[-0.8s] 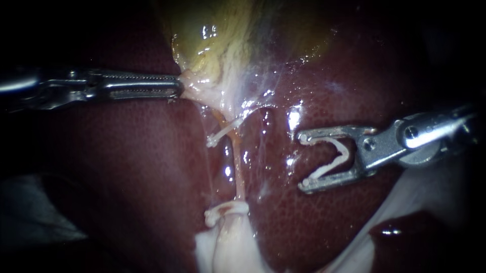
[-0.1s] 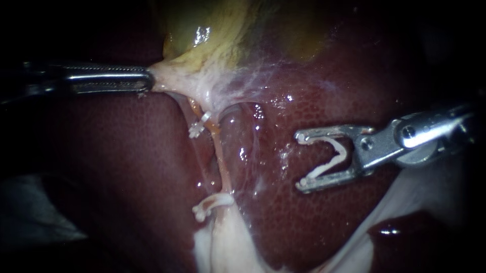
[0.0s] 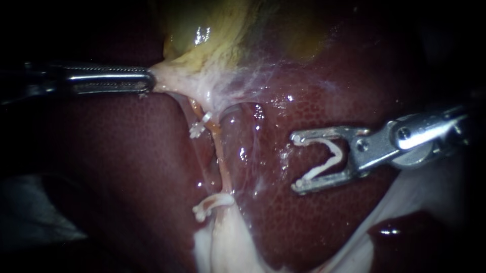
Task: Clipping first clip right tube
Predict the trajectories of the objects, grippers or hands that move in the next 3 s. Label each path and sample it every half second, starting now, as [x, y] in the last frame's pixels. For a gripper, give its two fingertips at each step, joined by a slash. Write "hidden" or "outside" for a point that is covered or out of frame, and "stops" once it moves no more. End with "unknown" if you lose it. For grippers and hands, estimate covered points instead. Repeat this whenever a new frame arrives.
white surgical clip: [320, 159] [284, 162] [251, 166] [230, 186] [225, 193] [220, 199] [217, 201]
right gripper: [292, 137]/[293, 189] [261, 143]/[254, 187] [232, 151]/[222, 187] [208, 173]/[203, 206] [200, 180]/[199, 213] [194, 189]/[195, 218] [191, 201]/[192, 212]

